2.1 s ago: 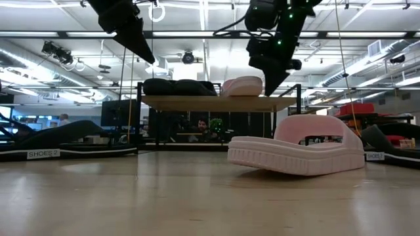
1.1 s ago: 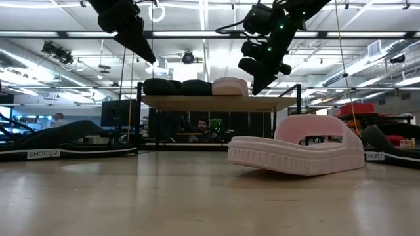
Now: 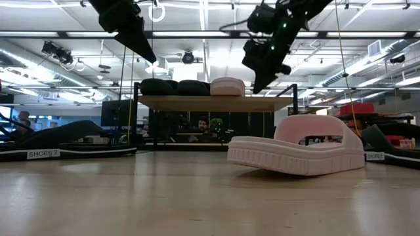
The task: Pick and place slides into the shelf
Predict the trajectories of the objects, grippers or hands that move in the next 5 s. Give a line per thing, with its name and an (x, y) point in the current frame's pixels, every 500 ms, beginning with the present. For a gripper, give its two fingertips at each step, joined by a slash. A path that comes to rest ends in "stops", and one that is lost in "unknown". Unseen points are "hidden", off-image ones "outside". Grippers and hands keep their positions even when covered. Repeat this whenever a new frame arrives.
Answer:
pink slide sandal: (298, 146) (298, 146) (298, 146) (298, 146) (326, 146) (331, 138) (299, 75) (258, 29) (265, 65) (261, 76) (261, 80)
robot's right gripper: (253, 93)/(253, 93) (257, 45)/(257, 45) (293, 93)/(289, 93) (303, 112)/(300, 107) (315, 127)/(312, 118) (311, 118)/(310, 118) (267, 38)/(267, 38) (255, 22)/(255, 21) (268, 54)/(268, 53) (258, 65)/(258, 65) (256, 75)/(256, 75)

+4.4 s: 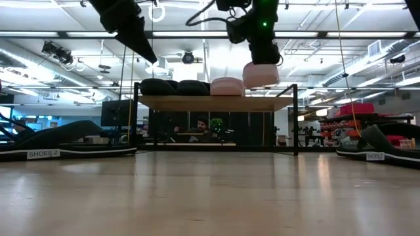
pink slide sandal: (261, 75) (261, 79) (261, 84) (262, 87) stops
black slide with white stripe: (63, 144) (63, 144) (63, 144) (63, 144) (63, 144) (63, 144) (63, 144) (64, 144) (66, 144) (110, 127) (131, 131)
robot's left gripper: (155, 60)/(156, 62) (155, 60)/(156, 61) (155, 61)/(156, 61) (155, 61)/(156, 61) (152, 63)/(153, 63) (84, 80)/(83, 80) (47, 124)/(50, 125) (67, 123)/(69, 127) (74, 140)/(78, 142) (147, 102)/(147, 101) (161, 107)/(163, 106)
robot's right gripper: (258, 62)/(258, 62) (259, 71)/(259, 71) (260, 85)/(260, 85) (260, 85)/(259, 81) (273, 47)/(276, 46) (326, 41)/(330, 45) (367, 90)/(373, 90) (355, 84)/(362, 84) (355, 84)/(361, 84) (343, 78)/(348, 78) (343, 78)/(348, 78)

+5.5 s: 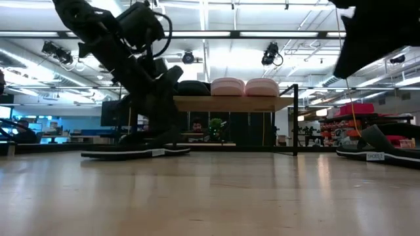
black slide with white stripe: (138, 145) (138, 145) (138, 145) (141, 144) (145, 144) (149, 144) (154, 144) (154, 144) (154, 144) (162, 144) (167, 144)
robot's left gripper: (166, 122)/(177, 117) (175, 113)/(177, 105) (101, 136)/(101, 136) (117, 142)/(117, 142) (141, 147)/(141, 147) (156, 140)/(156, 140) (157, 141)/(157, 141) (150, 142)/(150, 142) (148, 144)/(148, 144) (149, 148)/(149, 148) (165, 148)/(165, 148)
robot's right gripper: (335, 75)/(341, 77) (298, 45)/(299, 49) stops

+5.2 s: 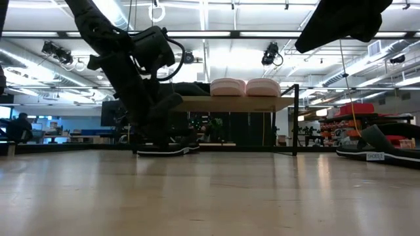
black slide with white stripe: (390, 147) (390, 147) (390, 147) (389, 147) (390, 147) (368, 146) (299, 84) (270, 114) (247, 139) (243, 146) (243, 146)
robot's left gripper: (165, 148)/(165, 148) (176, 137)/(176, 137) (209, 88)/(210, 88) (216, 76)/(217, 76) (216, 76)/(217, 76) (216, 76)/(216, 76) (205, 46)/(205, 46) (173, 7)/(173, 7) (168, 18)/(168, 18) (156, 31)/(156, 30) (146, 40)/(146, 40)
robot's right gripper: (297, 46)/(298, 49) (379, 65)/(379, 70) (392, 110)/(401, 110) (387, 144)/(399, 143) (371, 142)/(382, 141) (352, 148)/(353, 148) (276, 65)/(276, 66) (246, 108)/(246, 108) (225, 133)/(228, 133) (216, 126)/(219, 127) (281, 116)/(281, 116)

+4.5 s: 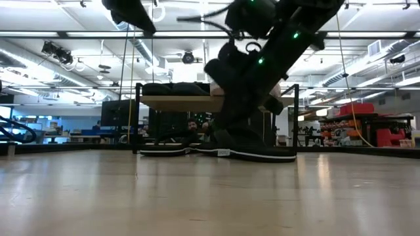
black slide with white stripe: (169, 144) (169, 144) (169, 144) (167, 144) (162, 144) stops
black slide with white stripe: (243, 146) (243, 146) (243, 146) (238, 146) (224, 145) (215, 144) (214, 144) (214, 144) (214, 144) (212, 144) (210, 144)
robot's left gripper: (156, 31)/(156, 30) (146, 40)/(146, 40) (147, 40)/(147, 39) (145, 41)/(146, 40) (146, 41)/(146, 41) (150, 38)/(150, 38) (150, 38)/(150, 38) (149, 39)/(149, 38) (149, 38)/(149, 38) (149, 38)/(149, 38) (153, 36)/(153, 35)
robot's right gripper: (216, 126)/(219, 127) (281, 116)/(281, 116) (279, 140)/(279, 140) (252, 159)/(252, 159) (217, 148)/(217, 148) (204, 139)/(204, 139) (222, 144)/(222, 144) (240, 146)/(240, 146) (219, 143)/(219, 143) (214, 147)/(214, 147) (194, 149)/(194, 149)

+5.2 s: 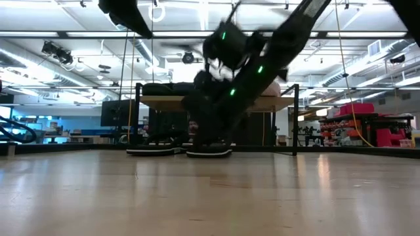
robot's left gripper: (152, 36)/(152, 36) (152, 37)/(152, 36) (152, 37)/(152, 36) (152, 36)/(152, 35) outside outside outside outside outside (82, 12)/(79, 9) (83, 22)/(79, 19)
robot's right gripper: (192, 143)/(192, 143) (230, 131)/(230, 131) (234, 140)/(234, 140) (222, 136)/(222, 136) outside (304, 3)/(304, 5) (327, 10)/(327, 12) (338, 17)/(337, 18) (337, 28)/(336, 30) stops

